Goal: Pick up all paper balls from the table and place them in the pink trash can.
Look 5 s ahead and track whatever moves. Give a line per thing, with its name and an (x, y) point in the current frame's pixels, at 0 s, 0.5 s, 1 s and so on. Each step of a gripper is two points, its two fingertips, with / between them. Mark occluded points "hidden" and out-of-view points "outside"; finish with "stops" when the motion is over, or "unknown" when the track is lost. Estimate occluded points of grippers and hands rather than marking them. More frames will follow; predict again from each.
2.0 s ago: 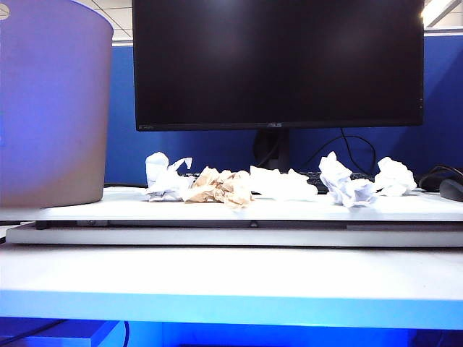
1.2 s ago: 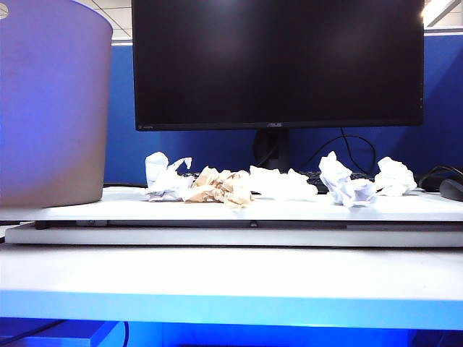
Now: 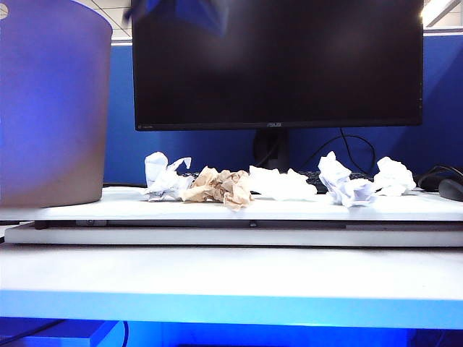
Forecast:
white crumpled paper ball: (166, 179) (167, 179) (167, 180) (162, 181) (165, 183) (175, 177) (195, 150) (212, 67) hidden hidden hidden
brown crumpled paper ball: (220, 187) (220, 187) (220, 187) (219, 187) (220, 187) (224, 188) (233, 190) stops
robot's left gripper: (219, 34)/(222, 32) (178, 146)/(181, 147) (149, 159)/(172, 166) (164, 169)/(192, 175) (161, 173)/(194, 180) (176, 173)/(179, 174) (194, 151)/(197, 151) (216, 59)/(219, 58) outside outside outside

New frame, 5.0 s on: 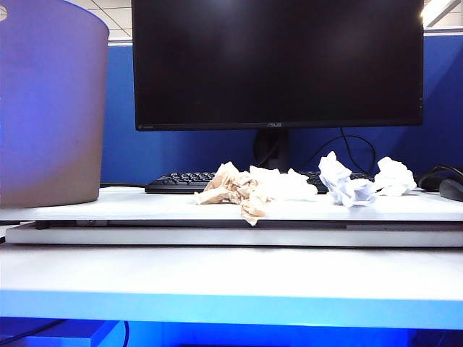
brown crumpled paper ball: (235, 190) (235, 190) (235, 190) (235, 190) (235, 190) (235, 192) (223, 168) (188, 89) (150, 21) (106, 17) (88, 2)
robot's left gripper: outside (196, 6)/outside (193, 144)/(233, 141) (212, 162)/(252, 158) (209, 167)/(250, 172) (219, 175)/(236, 177) (218, 174)/(221, 174) (217, 54)/(220, 53) outside outside outside

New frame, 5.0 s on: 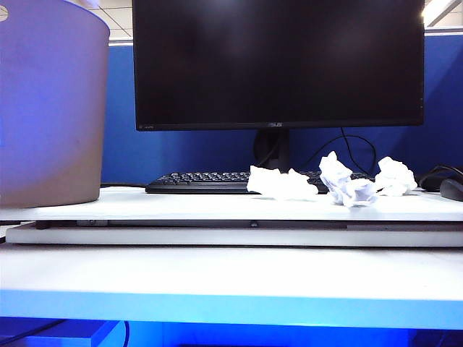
white crumpled paper ball: (281, 184) (281, 184) (281, 184) (281, 184) (281, 184) (281, 184) (281, 184) (279, 185) (279, 185) (285, 181) (263, 84)
robot's left gripper: outside outside outside (192, 11)/outside (230, 97)/(260, 81) (243, 154)/(274, 143) (243, 156)/(281, 145) (249, 174)/(291, 164) (263, 189)/(274, 187) (275, 180)/(277, 180) (249, 70)/(252, 69)

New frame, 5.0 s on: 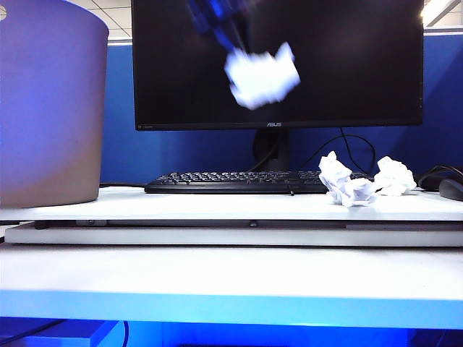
white crumpled paper ball: (261, 77) (174, 19) (93, 1) hidden hidden hidden hidden hidden hidden hidden hidden
robot's left gripper: (245, 61)/(247, 60) outside outside outside outside outside (247, 46)/(271, 21) (312, 119)/(344, 95) (314, 142)/(366, 121) (315, 178)/(368, 162) (339, 175)/(342, 175)

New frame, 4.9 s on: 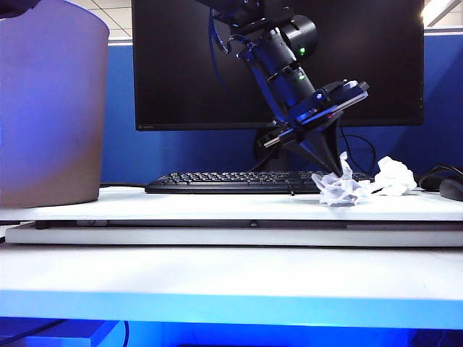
white crumpled paper ball: (341, 186) (333, 173) hidden hidden hidden hidden hidden hidden hidden hidden hidden
robot's left gripper: (339, 176)/(342, 175) (330, 161)/(333, 160) (259, 53)/(261, 51) outside outside outside outside outside (261, 3)/outside (339, 81)/(374, 51) (368, 146)/(405, 126)

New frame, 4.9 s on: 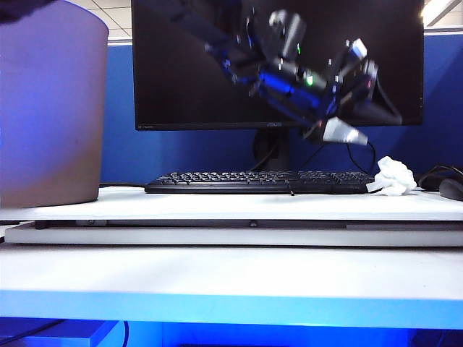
white crumpled paper ball: (394, 178) (394, 178) (392, 179) (386, 179) (387, 178) (383, 105) (371, 14) hidden hidden hidden hidden
robot's left gripper: (367, 139)/(405, 119) (362, 155)/(400, 145) (384, 171)/(412, 167) (370, 171)/(397, 171) (378, 187)/(381, 187) (373, 140)/(376, 140) outside outside outside outside outside

